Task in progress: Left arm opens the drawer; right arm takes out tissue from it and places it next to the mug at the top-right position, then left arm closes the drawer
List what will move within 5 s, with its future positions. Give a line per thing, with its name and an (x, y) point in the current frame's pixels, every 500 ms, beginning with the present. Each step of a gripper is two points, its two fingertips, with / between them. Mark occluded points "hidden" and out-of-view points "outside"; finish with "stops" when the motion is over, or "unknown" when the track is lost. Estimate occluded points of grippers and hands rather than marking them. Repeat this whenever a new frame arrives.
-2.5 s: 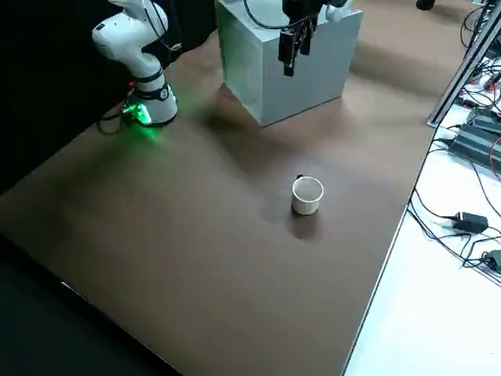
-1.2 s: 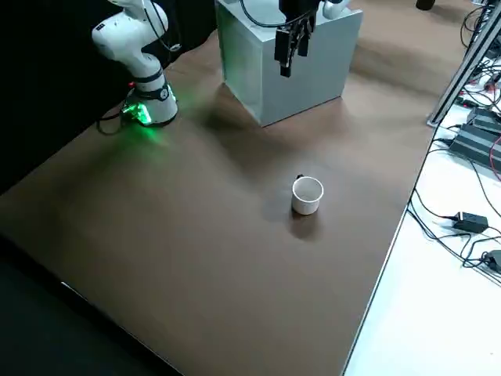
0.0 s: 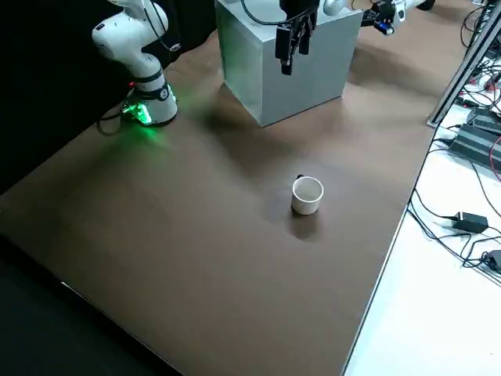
right gripper: (349, 26)/(344, 16) (343, 30)/(337, 19) (337, 33)/(329, 22) (336, 33)/(328, 22) (336, 32)/(327, 22) (336, 31)/(326, 22) (335, 30)/(326, 22) (334, 29)/(328, 23) stops

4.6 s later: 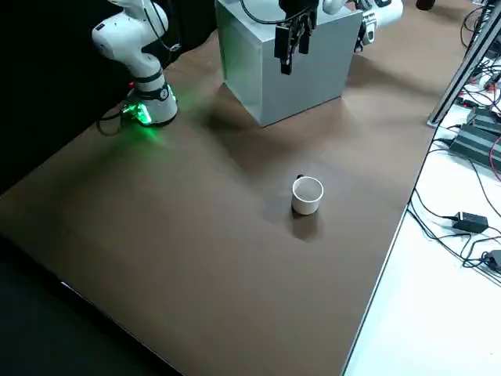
wooden drawer with grey front: hidden hidden hidden hidden hidden (343, 27) (352, 24) (359, 22) stops
left gripper: (286, 74)/(303, 53) (286, 73)/(304, 53) (286, 73)/(304, 52) (287, 72)/(305, 52) (288, 71)/(305, 51) (290, 70)/(307, 50) (299, 62)/(313, 42) (309, 53)/(321, 34) (321, 42)/(330, 22) (331, 30)/(339, 12) (339, 21)/(346, 6)
right gripper: (333, 28)/(330, 25) (333, 28)/(330, 25) (333, 29)/(330, 26) (336, 28)/(333, 25) (348, 23)/(345, 20) (361, 18)/(358, 15) (374, 10)/(368, 7) (384, 3)/(377, 0) outside outside outside

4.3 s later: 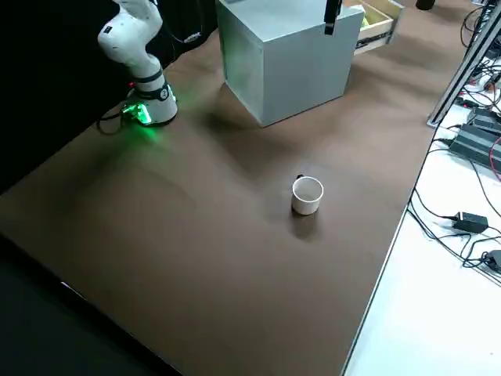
green and yellow tissue pack: (355, 20) (355, 20) (355, 20) (355, 20) (355, 20) (355, 20) (355, 20) (355, 20) (355, 20) (363, 13) (371, 6)
left gripper: (329, 34)/(337, 14) (336, 24)/(343, 8) (344, 14)/(350, 2) (346, 10)/(353, 0) (346, 11)/(353, 0) (345, 11)/(352, 0) (347, 14)/(353, 3) (349, 17)/(355, 6) (352, 21)/(357, 10) (360, 14)/(365, 7) (369, 6)/(373, 3)

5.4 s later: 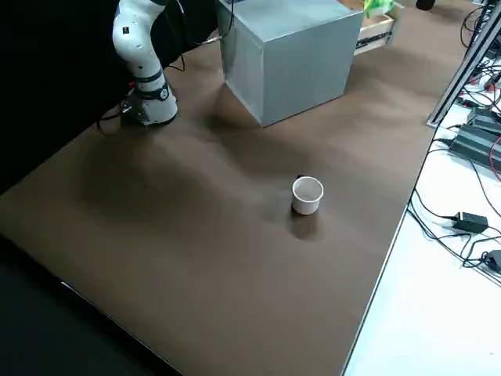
wooden drawer with grey front: (360, 22) (360, 22) (360, 22) (354, 24) (348, 25) (341, 28) (330, 31) hidden hidden hidden hidden
green and yellow tissue pack: (378, 1) (375, 4) (372, 7) (358, 54) (345, 102) (334, 141) (328, 160) (327, 165) stops
left gripper: (376, 0)/(380, 0) (374, 0)/(378, 0) (372, 0)/(376, 0) (358, 47)/(362, 44) (344, 95)/(349, 88) (333, 134)/(338, 125) (329, 156)/(334, 145) (328, 162)/(334, 149) (324, 152)/(332, 137) (311, 101)/(325, 81) (298, 62)/(315, 40)
right gripper: outside outside outside outside outside (358, 10)/(354, 6) (346, 11)/(342, 7) (341, 12)/(337, 8) stops

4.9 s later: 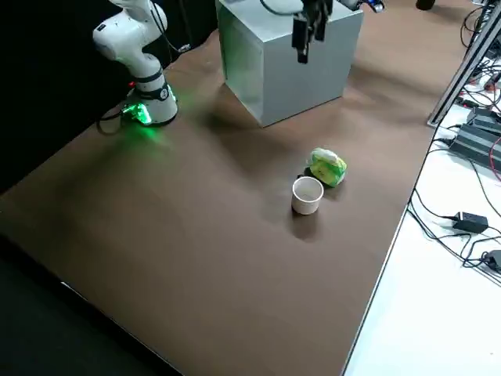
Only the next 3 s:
left gripper: (302, 63)/(319, 41) (288, 60)/(305, 39) (284, 56)/(301, 36) (280, 52)/(298, 32) (278, 56)/(297, 35) (276, 60)/(295, 39) (273, 63)/(294, 42)
right gripper: (337, 13)/(333, 9) (339, 13)/(335, 9) (362, 13)/(358, 9) (387, 13)/(382, 9) outside outside outside

